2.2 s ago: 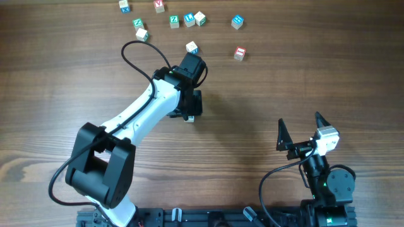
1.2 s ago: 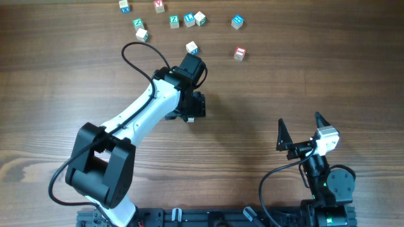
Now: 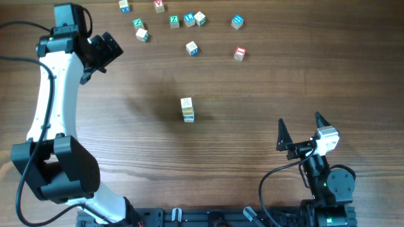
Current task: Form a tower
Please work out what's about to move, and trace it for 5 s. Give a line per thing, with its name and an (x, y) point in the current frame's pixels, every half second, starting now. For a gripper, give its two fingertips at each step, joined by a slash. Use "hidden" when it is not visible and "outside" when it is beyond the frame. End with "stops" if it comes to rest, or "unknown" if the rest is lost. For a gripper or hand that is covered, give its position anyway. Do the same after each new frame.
robot's right gripper: (281, 119)/(315, 113) (281, 119)/(315, 113) (281, 119)/(315, 113) (281, 119)/(315, 113) (281, 119)/(315, 112) (290, 106)/(327, 96) (289, 44)/(327, 42) (265, 25)/(276, 28) (231, 41)/(249, 46) (238, 43)/(253, 48) (231, 44)/(245, 47)

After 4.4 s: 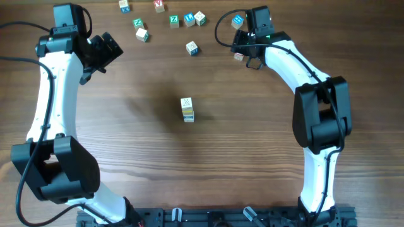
red letter I block: (240, 54) hidden hidden hidden (229, 85) (217, 113) (234, 103) (243, 103) (245, 103) (242, 99) (241, 98)
robot's right gripper: (236, 43)/(253, 47) (231, 43)/(246, 46) (236, 48)/(247, 50) (238, 54)/(246, 56) (227, 83)/(233, 84) (209, 114)/(220, 115) (227, 103)/(236, 105) (241, 100)/(262, 104) (235, 102)/(250, 104) (236, 99)/(242, 100) (228, 93)/(255, 95)

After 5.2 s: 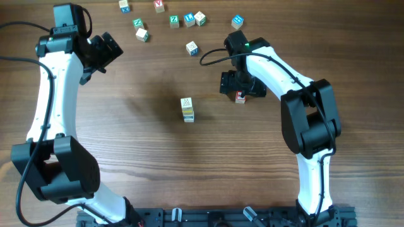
red letter I block: (241, 98) (241, 98) (241, 98) (241, 98) (241, 98) (241, 98) (241, 98) (240, 97) (239, 96) (238, 95) (233, 80)
robot's right gripper: (228, 93)/(255, 95) (228, 91)/(256, 93) (233, 97)/(249, 98) (235, 96)/(246, 97) (236, 97)/(246, 97) (235, 96)/(248, 98) (234, 96)/(249, 98) (236, 98)/(246, 99) (234, 95)/(245, 96) (234, 92)/(242, 93) (232, 74)/(240, 75)

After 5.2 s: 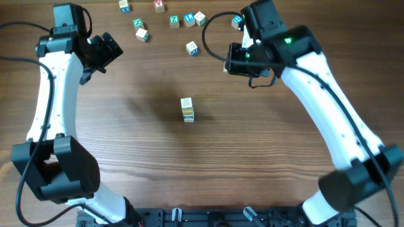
red letter I block: (229, 67) hidden hidden hidden hidden hidden hidden hidden hidden hidden (186, 101)
robot's right gripper: (226, 65)/(235, 66) (185, 90)/(194, 89) (178, 101)/(186, 99) (181, 101)/(190, 99) (183, 101)/(191, 99) (183, 102)/(192, 100) (181, 101)/(192, 99) (181, 102)/(193, 99) (182, 101)/(191, 99) (178, 101)/(193, 97) (180, 80)/(203, 77)

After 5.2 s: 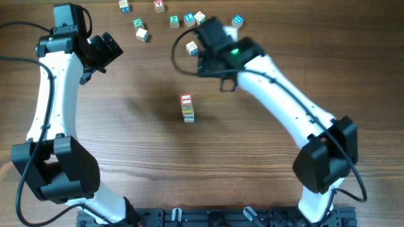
robot's left gripper: (91, 72)/(116, 53) (91, 72)/(116, 53) (91, 72)/(116, 53) (91, 72)/(116, 53) (91, 72)/(116, 53) (88, 69)/(114, 49) (56, 57)/(87, 32) (42, 61)/(75, 35) (53, 95)/(85, 71) (69, 132)/(101, 108) (57, 84)/(88, 67)
robot's right gripper: (207, 65)/(234, 66) (252, 52)/(283, 61) (249, 36)/(279, 46) stops

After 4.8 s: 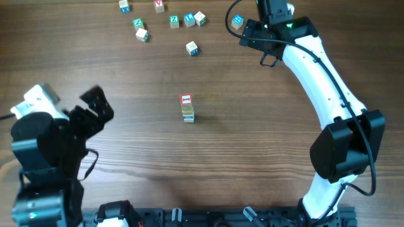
robot's left gripper: (66, 107)/(97, 86) (64, 100)/(94, 86) (66, 117)/(98, 110) (72, 116)/(102, 109) (87, 120)/(114, 111) (96, 127)/(121, 116) stops
robot's right gripper: (249, 36)/(279, 45) (249, 36)/(279, 45) (249, 36)/(279, 45) (249, 36)/(279, 45) (249, 36)/(279, 45) (249, 36)/(279, 45) (249, 36)/(279, 45) (249, 36)/(279, 45) (249, 36)/(279, 45) (251, 33)/(281, 43) (288, 2)/(326, 18)

